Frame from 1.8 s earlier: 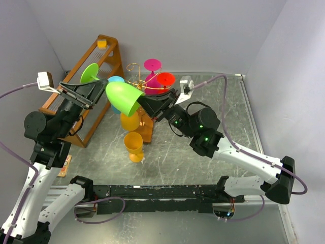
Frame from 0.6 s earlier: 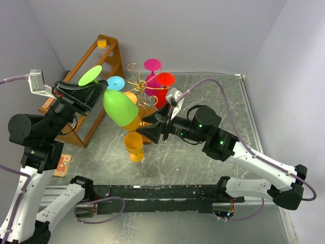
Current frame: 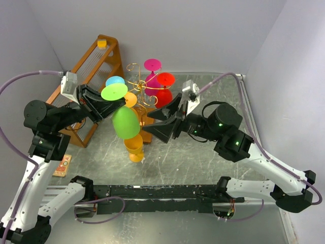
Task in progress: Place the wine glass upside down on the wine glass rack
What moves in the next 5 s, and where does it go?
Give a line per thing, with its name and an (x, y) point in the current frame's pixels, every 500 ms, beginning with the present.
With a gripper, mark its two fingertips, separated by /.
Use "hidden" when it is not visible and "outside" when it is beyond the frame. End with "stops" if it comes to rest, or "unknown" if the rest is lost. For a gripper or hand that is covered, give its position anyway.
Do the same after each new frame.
green plastic wine glass: (123, 114) (127, 124) (131, 128) (135, 129) (135, 126) (141, 125) (152, 124) (165, 122) (165, 115) (161, 111) (158, 109)
robot's left gripper: (124, 100)/(124, 100) (130, 115)/(130, 115) (135, 120)/(135, 120) (140, 122)/(140, 122) (141, 121)/(141, 121) (139, 118)/(140, 132) (137, 116)/(139, 134) (123, 108)/(129, 126) (116, 104)/(125, 121) (117, 108)/(125, 126) (118, 111)/(124, 130)
robot's right gripper: (143, 126)/(147, 114) (142, 111)/(147, 102) (135, 103)/(143, 103) (135, 108)/(138, 109) (134, 109)/(135, 109) (138, 113)/(139, 114) (148, 114)/(149, 114) (167, 115)/(168, 115) (161, 101)/(162, 101) (161, 96)/(162, 97) (157, 94)/(157, 94)

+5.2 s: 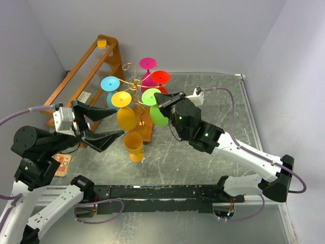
green plastic wine glass: (157, 108) (158, 108) (158, 106) (153, 105) (153, 106) (155, 109) (156, 112) (158, 113) (152, 113) stops
robot's left gripper: (116, 110)/(124, 129) (116, 108)/(124, 127) (117, 107)/(125, 125) (117, 106)/(125, 124) (119, 107)/(127, 123) (119, 107)/(127, 123) (120, 108)/(129, 124) (127, 116)/(133, 133) (130, 122)/(136, 135) (125, 127)/(133, 136) (128, 138)/(135, 146)
robot's right gripper: (156, 93)/(156, 94) (158, 93)/(158, 94) (159, 91)/(159, 92) (153, 90)/(153, 91) (152, 92)/(152, 92) (148, 95)/(148, 95) (152, 99)/(152, 100) (159, 98)/(159, 99) (159, 96)/(162, 100) (167, 96)/(173, 104) (177, 104)/(184, 112)

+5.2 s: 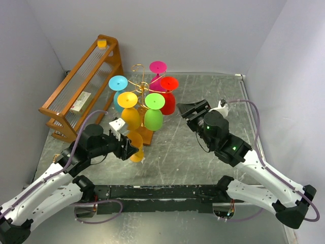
orange plastic wine glass: (134, 146) (139, 148) (144, 150) (154, 144) (152, 119) (150, 96) (151, 83) (150, 80) (155, 81) (161, 82) (171, 83)
robot's left gripper: (131, 141)/(138, 149) (138, 146)/(144, 153) (147, 152)/(147, 152) (153, 150)/(153, 150) (148, 128)/(148, 128) (141, 103)/(141, 103) (146, 94)/(146, 94) (148, 93)/(148, 93) (154, 96)/(154, 96) (155, 98)/(155, 99) (147, 91)/(156, 104)
robot's right gripper: (179, 104)/(185, 112) (181, 106)/(187, 115) (187, 108)/(191, 116) (188, 106)/(193, 113) (188, 100)/(193, 101) (182, 96)/(186, 92) (173, 77)/(174, 81) (175, 72)/(174, 77) (170, 73)/(169, 75) (174, 70)/(173, 72) (185, 69)/(185, 70)

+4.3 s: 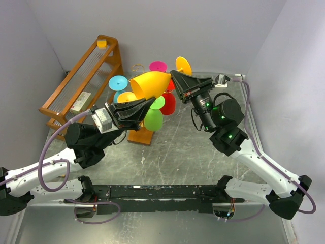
orange plastic wine glass: (157, 82) (167, 83) (177, 83) (184, 86) (188, 92) (186, 95) (184, 95) (183, 88) (167, 64) (152, 41) (135, 38)
robot's left gripper: (154, 97)/(154, 97) (148, 93)/(156, 105) (142, 90)/(151, 102) (144, 81)/(152, 93) (177, 82)/(184, 90) (180, 84)/(183, 88) (181, 87)/(181, 87) (178, 85)/(178, 85) (163, 66)/(163, 66) (157, 42)/(157, 42) (139, 32)/(139, 32)
robot's right gripper: (172, 71)/(172, 72) (179, 69)/(179, 70) (193, 71)/(194, 72) (192, 71)/(194, 71) (192, 82)/(194, 81) (184, 92)/(186, 90) (182, 94)/(183, 91) (180, 101)/(191, 86) (189, 107)/(205, 86) (189, 119)/(203, 99) (188, 124)/(199, 104)

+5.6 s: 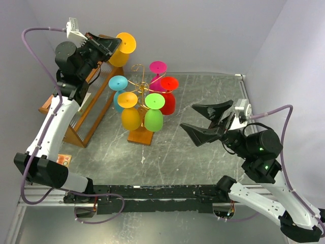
orange plastic wine glass: (121, 51) (123, 66) (125, 76) (130, 79) (136, 75) (138, 73) (136, 72) (134, 70) (131, 73) (133, 77) (135, 79)
robot's left gripper: (121, 40)/(121, 40) (121, 53)/(121, 53) (122, 63)/(122, 63) (127, 67)/(127, 67) (134, 62)/(134, 62) (137, 60)/(137, 60) (137, 57)/(137, 57) (134, 56)/(134, 56) (130, 59)/(130, 59) (125, 63)/(127, 62) (117, 59)/(124, 55)

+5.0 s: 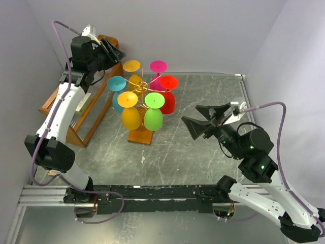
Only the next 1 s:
robot's left gripper: (117, 59)/(124, 55) (89, 66)/(105, 67) (75, 113)/(93, 114)
robot's right gripper: (183, 116)/(196, 105) (189, 109)/(207, 109) (206, 112)/(224, 116)

